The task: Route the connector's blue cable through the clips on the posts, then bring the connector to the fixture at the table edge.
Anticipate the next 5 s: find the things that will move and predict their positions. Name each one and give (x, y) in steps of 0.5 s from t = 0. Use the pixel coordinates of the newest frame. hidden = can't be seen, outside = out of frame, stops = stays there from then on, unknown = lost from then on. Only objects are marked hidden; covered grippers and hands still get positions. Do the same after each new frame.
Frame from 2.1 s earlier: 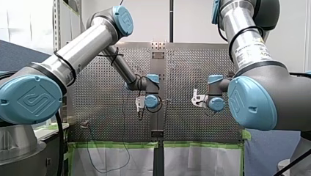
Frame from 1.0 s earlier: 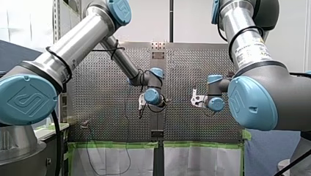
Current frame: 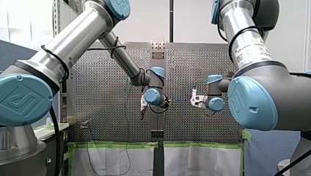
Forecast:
blue cable with connector: (128, 122) (128, 122) (128, 121) (127, 119) (127, 118) (127, 116) (126, 114) (126, 112) (127, 109) (128, 104) (130, 101)
robot's left gripper: (166, 103) (166, 103) (160, 95) (156, 89) (150, 85) (145, 83) (138, 81) (133, 89) (132, 94) stops
robot's right gripper: (203, 100) (203, 100) (204, 100) (204, 101) (206, 101) (207, 101) (209, 101) (209, 94) (213, 83) (224, 71) (231, 71)

